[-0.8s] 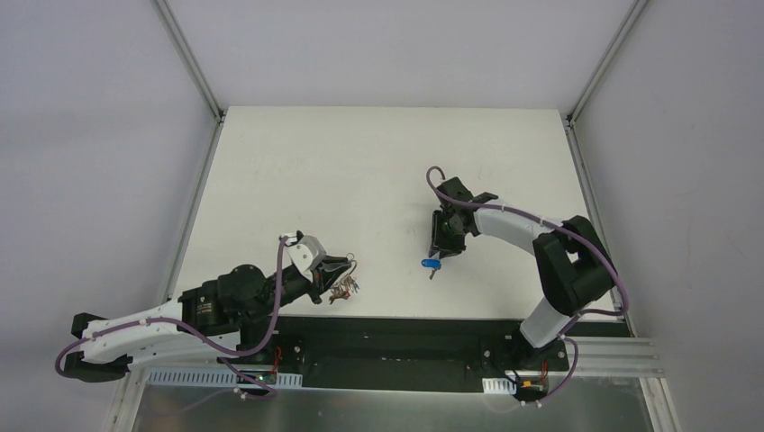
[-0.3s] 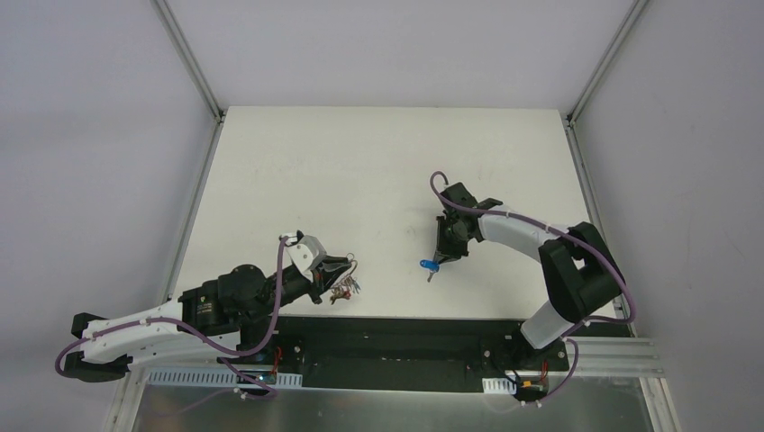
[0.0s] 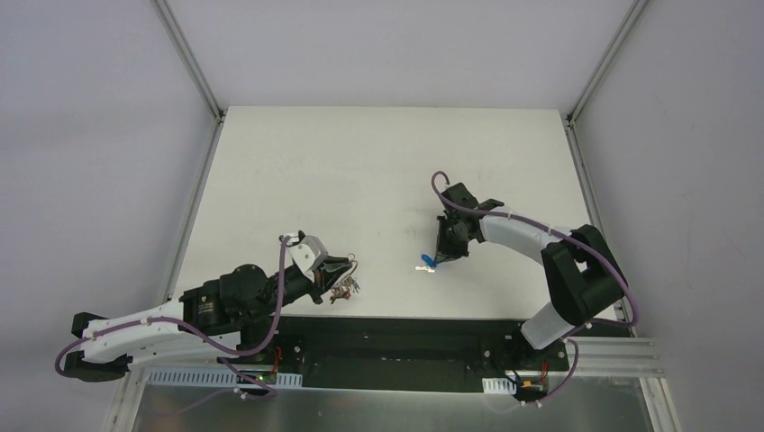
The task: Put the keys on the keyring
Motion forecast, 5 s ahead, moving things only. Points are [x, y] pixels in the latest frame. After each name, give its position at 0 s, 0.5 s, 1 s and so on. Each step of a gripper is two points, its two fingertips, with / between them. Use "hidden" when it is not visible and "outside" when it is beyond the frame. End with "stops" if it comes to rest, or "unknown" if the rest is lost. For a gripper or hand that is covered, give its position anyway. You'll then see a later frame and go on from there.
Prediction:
key with blue tag: [427, 263] [414, 270] [401, 278] [381, 291] [370, 297] stops
keyring with bunch of keys: [346, 282] [352, 283] [357, 284] [363, 290] [364, 297] stops
robot's left gripper: [350, 260]/[351, 261] [354, 262]/[355, 263] [363, 263]/[363, 265] [371, 268]/[372, 269] [370, 275]/[371, 277] stops
robot's right gripper: [436, 260]/[436, 260] [423, 253]/[423, 253] [408, 266]/[408, 266] [382, 277]/[382, 277] [370, 283]/[370, 283] [367, 285]/[367, 285] [371, 280]/[371, 280] [373, 278]/[373, 278] [377, 282]/[377, 282] [368, 285]/[368, 285] [367, 283]/[367, 283]

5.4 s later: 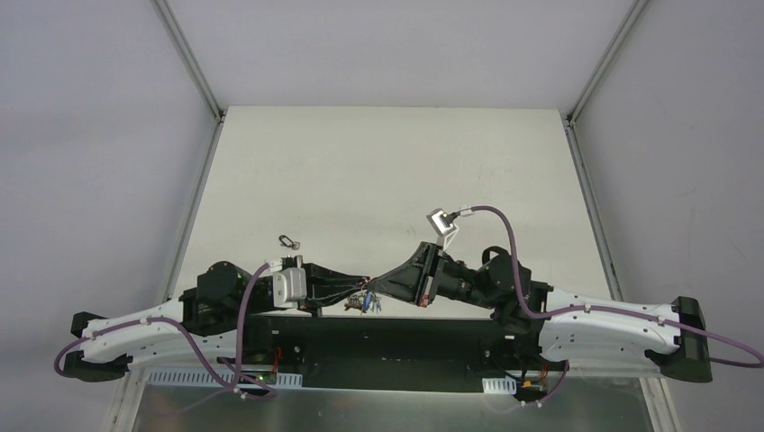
key with blue tag: [366, 301] [370, 298] [366, 292] [366, 288] [372, 288] [379, 279] [390, 261] hidden hidden hidden hidden
keyring with bunch of keys: [363, 298] [366, 297] [371, 292] [375, 289] [375, 289] [376, 270] [383, 258] [384, 253] [379, 250] stops
robot's left gripper: [371, 281]/[371, 283] [373, 281]/[373, 283] [377, 280]/[377, 282] [377, 276]/[378, 284] [375, 275]/[375, 276] [380, 255]/[381, 256] [385, 239]/[386, 240] [395, 245]/[395, 246] [385, 226]/[393, 234] [394, 200]/[422, 226] [358, 197]/[392, 220]
robot's right gripper: [368, 283]/[368, 283] [369, 280]/[369, 280] [367, 274]/[367, 274] [364, 274]/[364, 274] [368, 273]/[368, 273] [390, 283]/[389, 281] [414, 274]/[417, 272] [418, 275]/[434, 277] [423, 279]/[445, 281] [428, 267]/[463, 269] [423, 244]/[464, 246]

